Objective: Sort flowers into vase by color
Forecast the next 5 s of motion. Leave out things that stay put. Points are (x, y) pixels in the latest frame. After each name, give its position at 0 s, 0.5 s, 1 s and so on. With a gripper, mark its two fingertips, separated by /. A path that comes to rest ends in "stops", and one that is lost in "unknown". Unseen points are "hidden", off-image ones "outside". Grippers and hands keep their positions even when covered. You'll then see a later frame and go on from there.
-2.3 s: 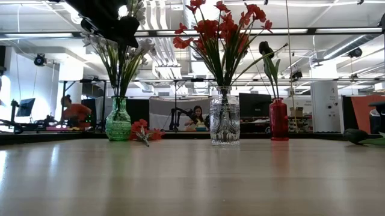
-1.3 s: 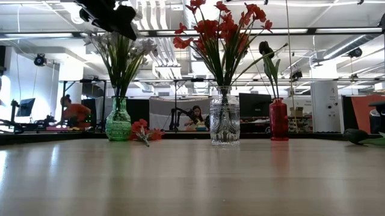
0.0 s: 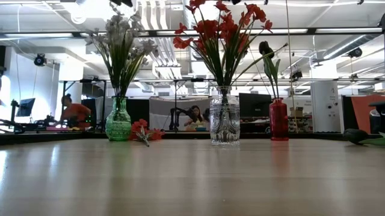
red flower bunch: (145, 133) (145, 133) (145, 133) (145, 133) (145, 133) (145, 133) (145, 133) (145, 133) (145, 133) (160, 135) (171, 135)
robot's left gripper: (122, 8)/(131, 10) outside (120, 4)/outside (96, 13)/outside (126, 48)/(150, 45) (123, 86)/(146, 85) (124, 121)/(148, 119) (131, 129)/(155, 129) (138, 143)/(158, 144) (144, 144)/(151, 145) (144, 146)/(145, 146)
robot's right gripper: outside outside outside outside outside outside outside/(234, 0) stops

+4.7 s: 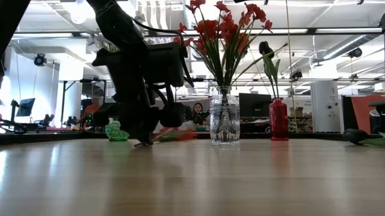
red flower bunch: (170, 136) (171, 135) (167, 135) (149, 121) (143, 94) hidden hidden hidden hidden hidden hidden
robot's left gripper: (145, 145)/(147, 145) (142, 145)/(142, 145) (115, 139)/(115, 139) (85, 98)/(85, 98) (49, 72)/(49, 72) outside outside outside outside outside outside
robot's right gripper: outside/(235, 1) outside/(236, 3) outside/(236, 3) outside/(236, 3) outside outside outside outside outside outside outside

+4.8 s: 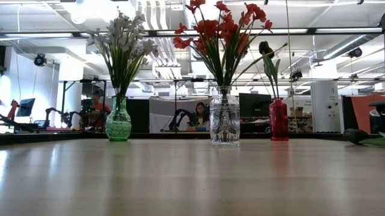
robot's left gripper: outside outside outside outside outside (119, 5)/(125, 12) outside outside outside outside outside
robot's right gripper: outside outside outside outside outside/(218, 0) (211, 1)/(212, 1) outside outside stops

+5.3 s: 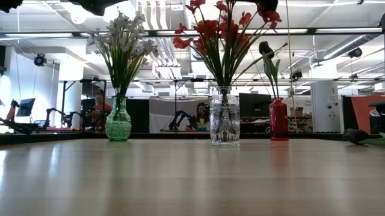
red flower bunch: (229, 23) (230, 23) (227, 23) (228, 24) (230, 25) (229, 26) (227, 28) (228, 28) (228, 29) (231, 31) (232, 32)
robot's left gripper: outside outside outside (138, 6)/(138, 3) outside (144, 1)/(146, 1) stops
robot's right gripper: outside outside outside outside outside/(228, 0) (225, 7)/(225, 7) (220, 13)/(220, 13) (220, 15)/(220, 15) (220, 18)/(221, 18) (220, 21)/(221, 21) (222, 28)/(223, 28)

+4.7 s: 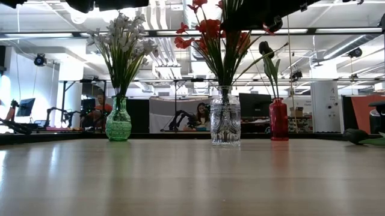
robot's right gripper: (222, 28)/(223, 28) (222, 28)/(223, 28) (220, 27)/(225, 30) (219, 23)/(227, 30) (220, 9)/(230, 21) (223, 7)/(233, 18) (224, 6)/(232, 14) (222, 11)/(229, 18) (224, 20)/(232, 26) (224, 8)/(235, 19) (232, 1)/(241, 13)

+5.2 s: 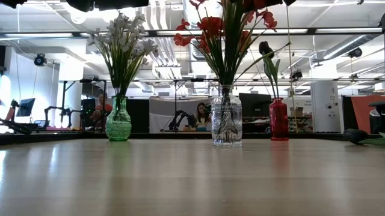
robot's left gripper: (144, 1)/(146, 1) (144, 1)/(146, 1) (144, 2)/(146, 2) (144, 2)/(146, 2) (144, 2)/(146, 2) outside outside outside outside outside (213, 10)/(223, 4)
robot's right gripper: (232, 2)/(241, 12) (223, 18)/(232, 24) (220, 8)/(231, 17) (226, 1)/(237, 11) outside/(242, 7) outside outside outside outside outside outside

